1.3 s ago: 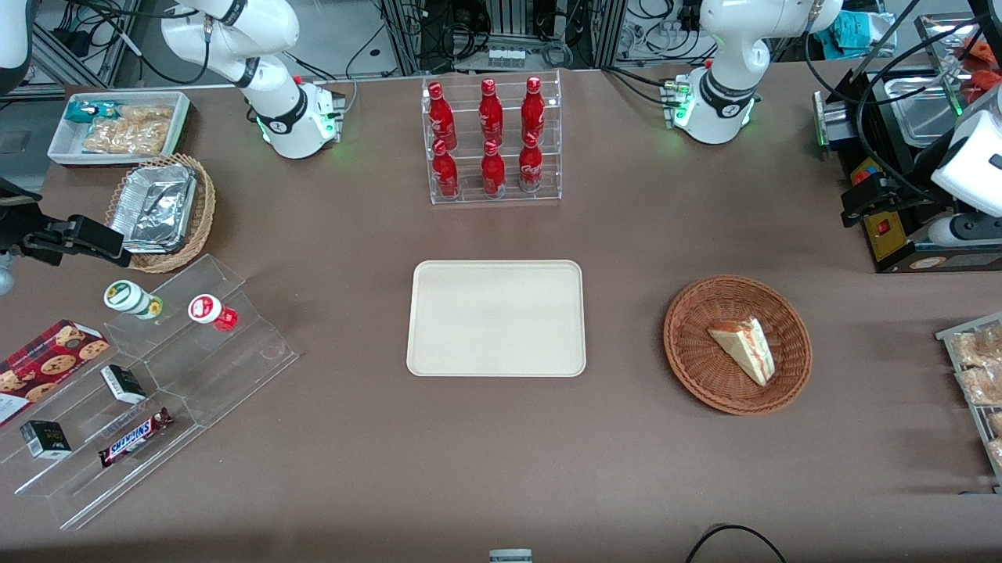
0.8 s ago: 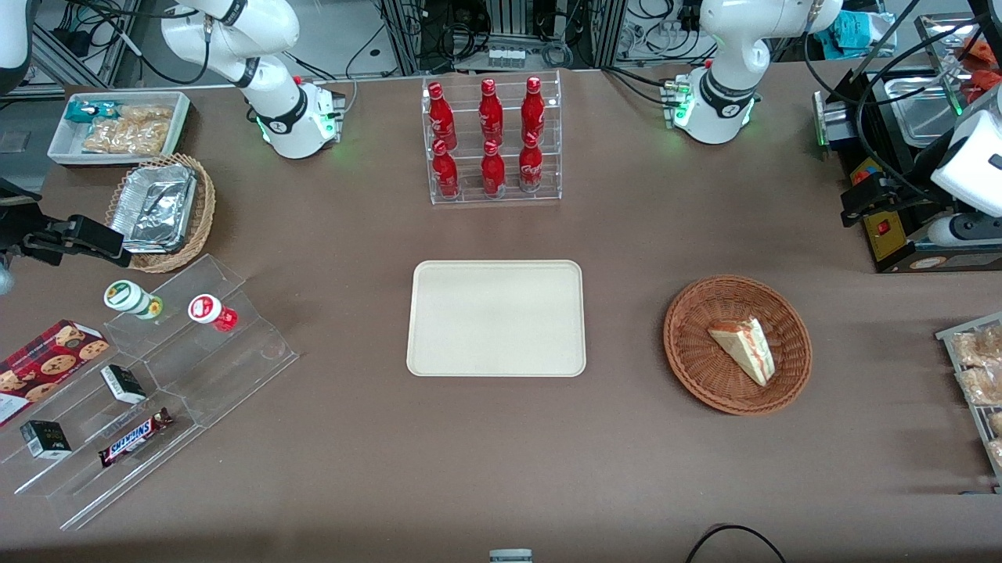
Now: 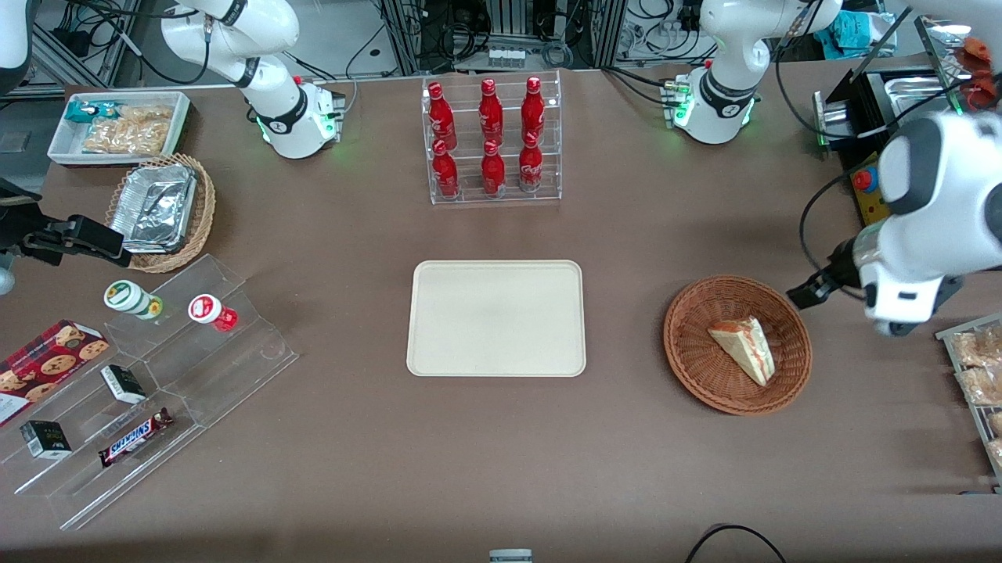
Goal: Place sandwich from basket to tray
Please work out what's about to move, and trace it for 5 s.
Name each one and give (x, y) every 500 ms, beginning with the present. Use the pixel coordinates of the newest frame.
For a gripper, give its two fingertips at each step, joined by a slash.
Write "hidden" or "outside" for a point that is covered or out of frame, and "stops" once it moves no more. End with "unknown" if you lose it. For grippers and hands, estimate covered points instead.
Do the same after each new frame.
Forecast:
triangular sandwich: (745, 347) (745, 347) (745, 347) (740, 350) (695, 348) (595, 337) (521, 325) (505, 323) stops
gripper: (794, 294)/(832, 262) (752, 339)/(780, 305) (740, 347)/(766, 314) (733, 345)/(749, 325) (699, 340)/(708, 332) (573, 314)/(586, 310) (512, 309)/(525, 307) (499, 311)/(513, 309) (485, 313)/(525, 308) (565, 324)/(615, 317) (703, 253)/(760, 248)

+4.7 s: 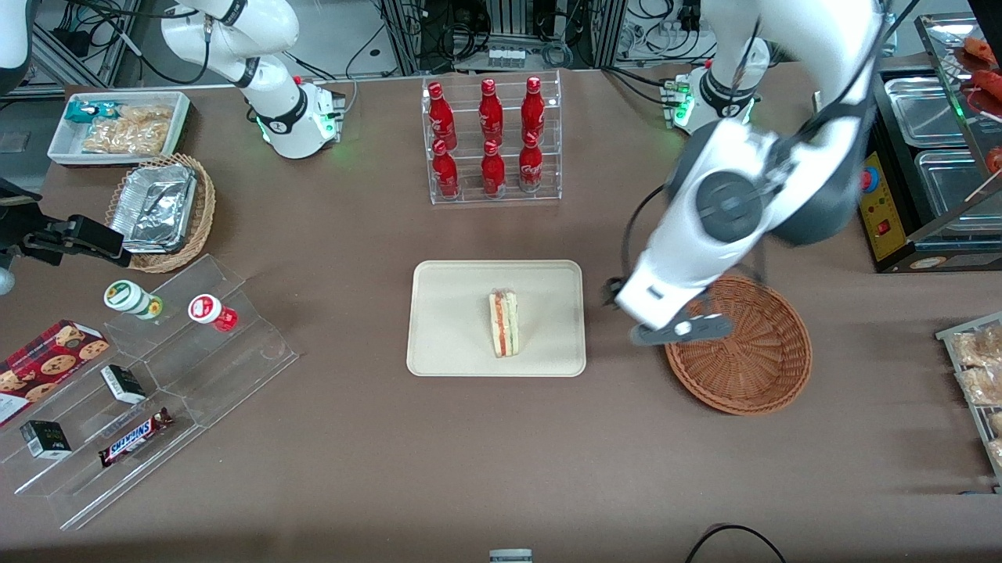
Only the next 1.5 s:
gripper: (618, 305)/(670, 300) (751, 229)/(811, 225) (818, 213)/(880, 209) (822, 211)/(885, 207)

